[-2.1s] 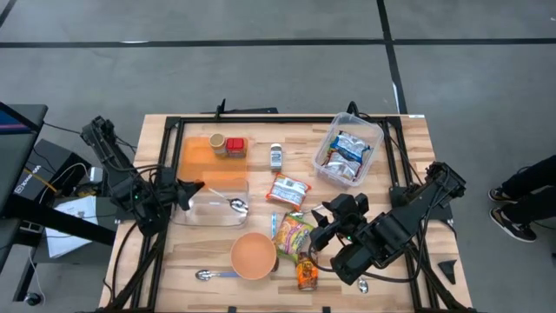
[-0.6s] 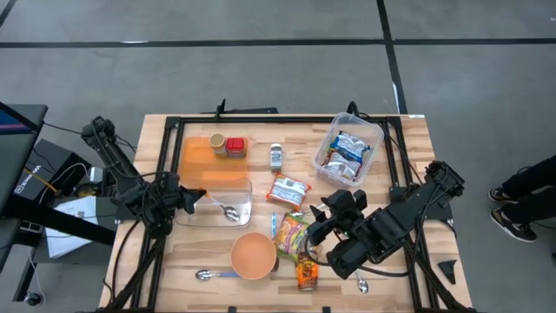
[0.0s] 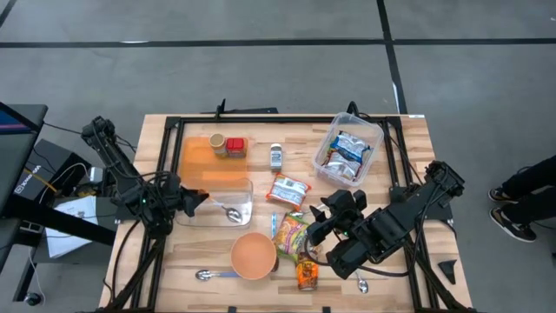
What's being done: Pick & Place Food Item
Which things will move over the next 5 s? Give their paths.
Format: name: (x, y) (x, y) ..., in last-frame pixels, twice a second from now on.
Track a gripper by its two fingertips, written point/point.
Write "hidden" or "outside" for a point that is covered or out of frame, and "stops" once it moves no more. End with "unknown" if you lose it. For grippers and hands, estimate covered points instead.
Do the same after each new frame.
robot's left gripper: (205, 191)/(209, 194) (205, 188)/(209, 191) (204, 184)/(209, 190) (208, 188)/(209, 196) (213, 174)/(214, 182) (269, 190)/(269, 191) (266, 199)/(266, 199) (253, 202)/(253, 202) (244, 190)/(244, 190) (230, 230)/(229, 231) (194, 283)/(191, 290)
robot's right gripper: (310, 206)/(320, 199) (310, 206)/(320, 199) (309, 205)/(319, 198) (308, 203)/(318, 196) (309, 207)/(319, 200) (312, 210)/(322, 202) (315, 213)/(324, 204) (316, 212)/(326, 204) (317, 211)/(327, 203) (318, 213)/(328, 205) (320, 216)/(329, 208)

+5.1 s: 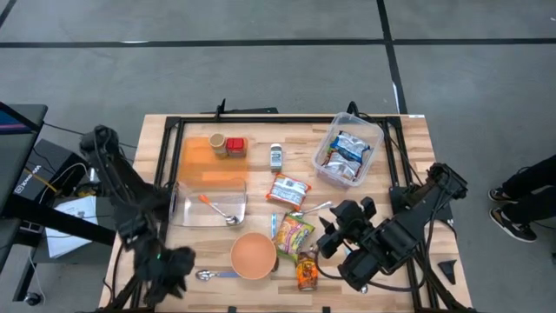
purple-handled spoon: (219, 275) (219, 275) (219, 275) (219, 275) (218, 276) (216, 279) (203, 300) (210, 273) (223, 233) (228, 208) (222, 208)
robot's left gripper: (184, 292)/(181, 299) (176, 287)/(179, 295) (190, 275)/(196, 281) (194, 269)/(200, 274) (196, 272)/(199, 275) (195, 278)/(195, 278) (180, 293)/(180, 293) (205, 270)/(205, 270) (219, 222)/(219, 222) (207, 211)/(207, 211) (201, 210)/(201, 210)

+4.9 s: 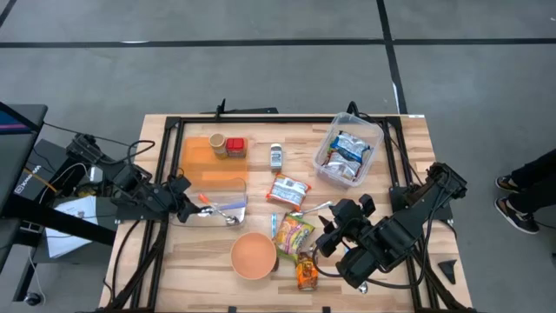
robot's left gripper: (201, 210)/(201, 210) (201, 210)/(201, 210) (197, 207)/(197, 207) (191, 202)/(191, 202) (194, 199)/(194, 199) (194, 200)/(194, 200) (195, 199)/(196, 201) (204, 197)/(205, 202) (237, 202)/(237, 208) (268, 197)/(268, 204) (293, 193)/(293, 199)

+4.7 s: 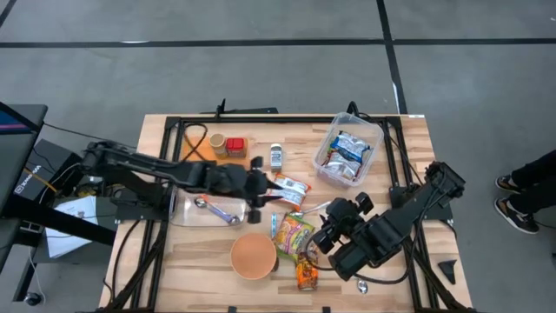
orange ramen packet: (288, 190) (288, 190) (288, 190) (288, 190) (288, 191) (293, 193) (304, 195) (304, 199) (303, 207) stops
robot's left gripper: (283, 191)/(282, 198) (288, 195)/(288, 201) (287, 200)/(286, 206) (286, 199)/(285, 204) (282, 197)/(282, 198) (288, 196)/(288, 196) (296, 188)/(296, 188) (300, 190)/(300, 190) (299, 204)/(299, 204) stops
robot's right gripper: (320, 215)/(330, 207) (326, 225)/(335, 217) (332, 215)/(341, 207) (332, 215)/(341, 207) (332, 215)/(341, 207) (332, 214)/(341, 206) (326, 210)/(335, 201) (306, 215)/(316, 201) (305, 210)/(312, 194) (301, 213)/(306, 197) (302, 215)/(307, 201)

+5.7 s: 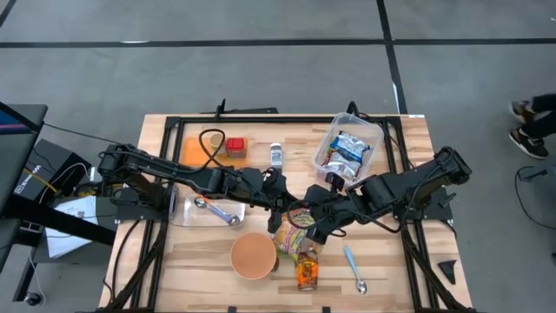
orange ramen packet: (303, 211) (320, 191) (337, 171) (344, 158) (338, 156) (333, 161) (335, 164) (340, 162) (345, 156) stops
robot's left gripper: (304, 205)/(304, 205) (299, 196)/(299, 205) (280, 189)/(280, 200) (276, 194)/(276, 201) stops
robot's right gripper: (305, 207)/(305, 206) (317, 196)/(317, 196) (340, 173)/(340, 173) (355, 154)/(355, 154) (343, 148)/(343, 148) (335, 164)/(335, 164) (340, 167)/(340, 167) (343, 159)/(343, 159) (353, 146)/(353, 146) (348, 146)/(348, 146) (344, 156)/(344, 156)

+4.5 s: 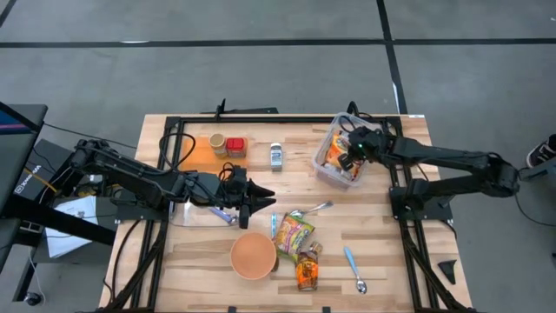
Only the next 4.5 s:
robot's right gripper: (348, 146)/(348, 146) (344, 156)/(344, 156) (343, 154)/(343, 154) (342, 158)/(342, 158) (343, 155)/(345, 153) (349, 160)/(357, 153) (344, 156)/(351, 150) (345, 161)/(351, 155) (343, 158)/(348, 152) (348, 154)/(352, 150)

